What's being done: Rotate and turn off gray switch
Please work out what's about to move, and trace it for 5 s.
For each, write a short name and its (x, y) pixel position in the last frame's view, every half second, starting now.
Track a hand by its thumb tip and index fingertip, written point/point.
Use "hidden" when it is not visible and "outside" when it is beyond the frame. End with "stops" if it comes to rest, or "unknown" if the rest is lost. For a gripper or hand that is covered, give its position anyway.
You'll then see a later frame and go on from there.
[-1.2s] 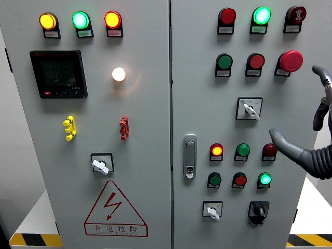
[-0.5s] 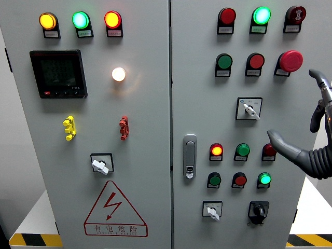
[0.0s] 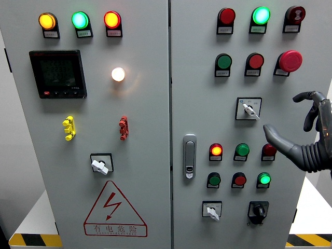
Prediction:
gray robot hand: (265, 127)/(294, 100) (252, 124)/(278, 114) (242, 122)/(268, 114) (238, 121)/(264, 113) (237, 121)/(262, 115) (234, 122)/(260, 116) (233, 120)/(260, 116) (233, 119)/(260, 117) (236, 115)/(259, 116) (241, 110)/(257, 116) (244, 108)/(256, 117)

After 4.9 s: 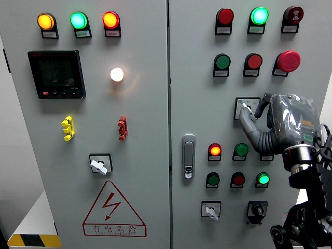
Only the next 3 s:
gray robot hand: (243, 108)/(256, 116) (246, 109)/(255, 119) (251, 106)/(256, 118) (261, 103)/(264, 110) (270, 106)/(273, 102) (270, 120)/(288, 93) (264, 133)/(300, 85)

